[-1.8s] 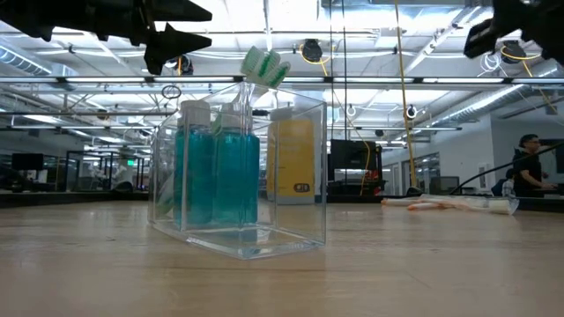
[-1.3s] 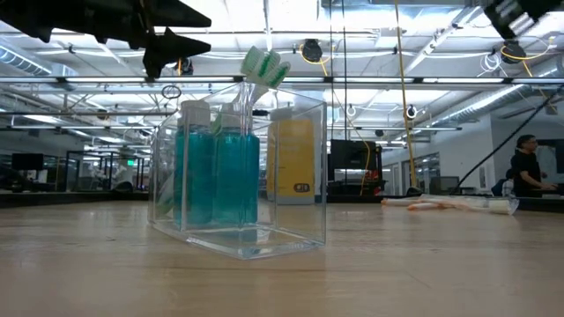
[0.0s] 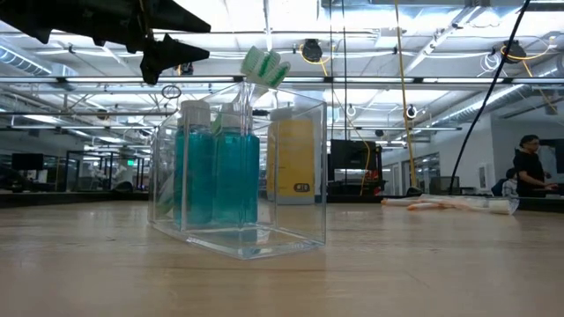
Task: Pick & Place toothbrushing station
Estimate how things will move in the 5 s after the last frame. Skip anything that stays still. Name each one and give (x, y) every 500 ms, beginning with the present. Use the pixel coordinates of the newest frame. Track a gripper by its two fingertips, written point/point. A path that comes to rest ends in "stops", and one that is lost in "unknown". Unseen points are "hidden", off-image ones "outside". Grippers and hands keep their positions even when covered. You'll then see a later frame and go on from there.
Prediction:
small blue mouthwash bottle: hidden hidden hidden hidden hidden (415, 60) (330, 16) (321, 26) stops
robot's left gripper: (211, 52)/(211, 27) (211, 52)/(211, 27) (211, 52)/(211, 27) (211, 52)/(211, 27) (211, 53)/(212, 28) (260, 24)/outside (296, 24)/(302, 9) (310, 22)/(317, 6) (321, 50)/(330, 43) (325, 45)/(328, 42) (330, 30)/(334, 25)
robot's right gripper: outside outside outside outside outside/(545, 35) (413, 45)/(404, 50) outside/(350, 2) (345, 9)/(342, 12) outside/(339, 4) (342, 7)/(339, 11) (342, 7)/(339, 14)

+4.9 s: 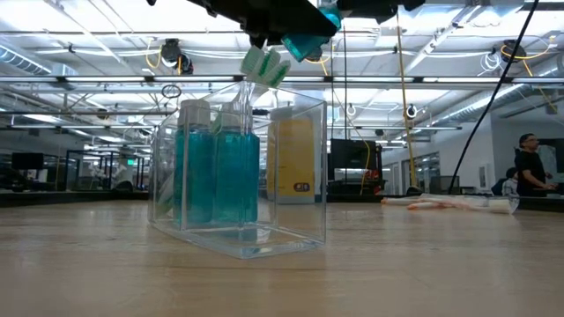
small blue mouthwash bottle: (318, 26) (322, 11) (334, 3) (355, 5) (355, 6) (351, 12) (349, 26) (350, 33) stops
robot's left gripper: (328, 35)/(334, 29) (333, 21)/(337, 15) outside outside outside outside (338, 23)/outside (342, 11)/outside (348, 20)/outside (352, 10)/outside (355, 19)/(361, 0)
robot's right gripper: (343, 9)/(339, 15) (354, 27)/(352, 31) (351, 30)/(351, 38) (343, 18)/(341, 31) (342, 18)/(341, 26) (341, 31)/(340, 36) (343, 52)/(341, 57) (343, 57)/(342, 62) stops

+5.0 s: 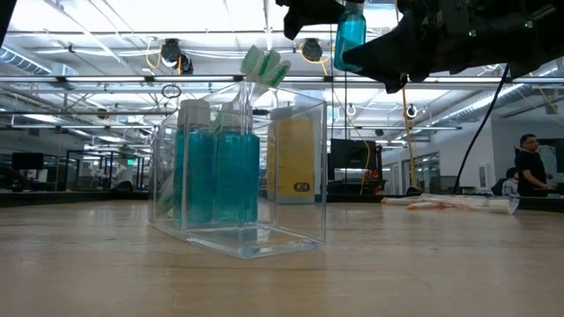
small blue mouthwash bottle: (351, 34) (351, 34) (301, 20) (239, 3) (201, 40) (202, 62) (200, 83) (197, 118) (200, 156) (199, 160) (197, 163)
small blue mouthwash bottle: (194, 165) (194, 165) (194, 165) (194, 165) (194, 165) (204, 165) stops
robot's left gripper: (355, 19)/(361, 0) (358, 12)/(362, 1) outside outside (206, 1)/outside (214, 26)/(215, 12) (219, 45)/(219, 31) (221, 75)/(222, 63) (227, 112)/(230, 104) (226, 117)/(231, 100) (228, 56)/(230, 28)
robot's right gripper: (344, 58)/(342, 63) (344, 58)/(342, 63) (346, 56)/(343, 70) (355, 35)/(350, 54) (356, 33)/(351, 52) stops

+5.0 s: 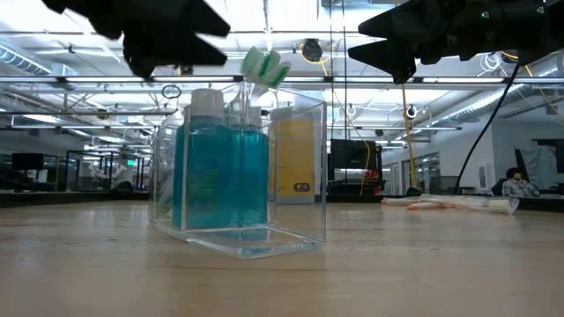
robot's left gripper: (228, 56)/(230, 28) outside outside outside (168, 24)/(158, 4) (144, 43)/(133, 24) (143, 70)/(134, 52) (145, 78)/(136, 61) stops

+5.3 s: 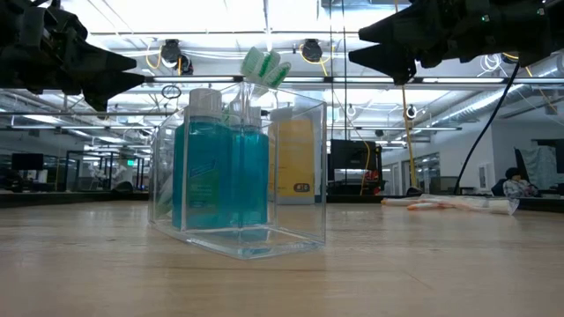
wrapped orange and white toothbrush: (461, 205) (461, 205) (461, 205) (458, 205) (454, 205) (451, 205) (450, 205) (448, 205) (445, 205) (464, 206) (510, 210)
robot's right gripper: (358, 36)/(351, 55) (367, 103)/(373, 108) (442, 157)/(460, 154) (437, 175)/(457, 173) (410, 182)/(428, 184) (393, 155)/(399, 174) (445, 165)/(464, 176) (460, 174)/(482, 172) (418, 172)/(434, 179) (433, 182)/(443, 190) (485, 163)/(504, 173)

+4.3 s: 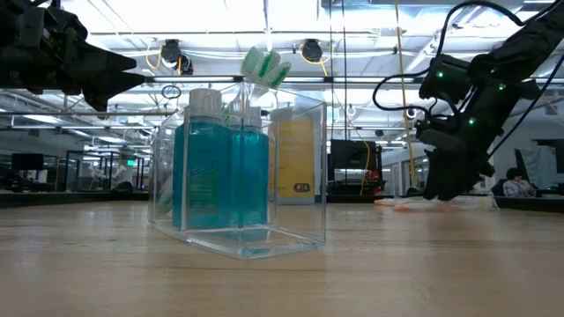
wrapped orange and white toothbrush: (445, 205) (491, 208) (519, 210) (517, 210) (497, 207) (471, 204) (471, 204) (462, 205) (458, 205) (459, 206) (464, 206)
robot's right gripper: (424, 180)/(437, 184) (476, 184)/(491, 195) (501, 159)/(528, 161) (498, 165)/(532, 173) (509, 196)/(545, 194) (465, 173)/(493, 171) (484, 173)/(515, 169) (460, 188)/(488, 187) (448, 177)/(471, 178) (452, 185)/(473, 187) (453, 186)/(466, 188)

